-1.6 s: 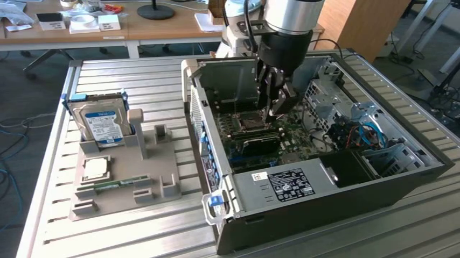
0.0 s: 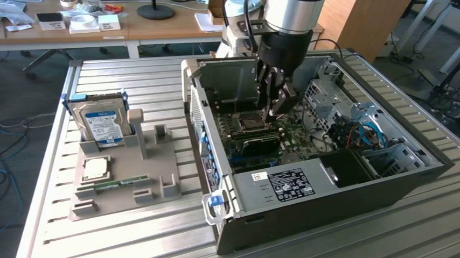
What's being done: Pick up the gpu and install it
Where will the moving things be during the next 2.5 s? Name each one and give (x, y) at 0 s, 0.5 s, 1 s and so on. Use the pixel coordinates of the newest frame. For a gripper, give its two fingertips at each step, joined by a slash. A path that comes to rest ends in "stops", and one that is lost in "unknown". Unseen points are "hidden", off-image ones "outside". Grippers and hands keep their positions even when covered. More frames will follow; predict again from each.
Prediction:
gripper: (262, 107)/(269, 122) (263, 110)/(268, 119) (264, 113)/(266, 116) (265, 115)/(265, 115) (265, 115)/(265, 116) (264, 120)/(264, 120)

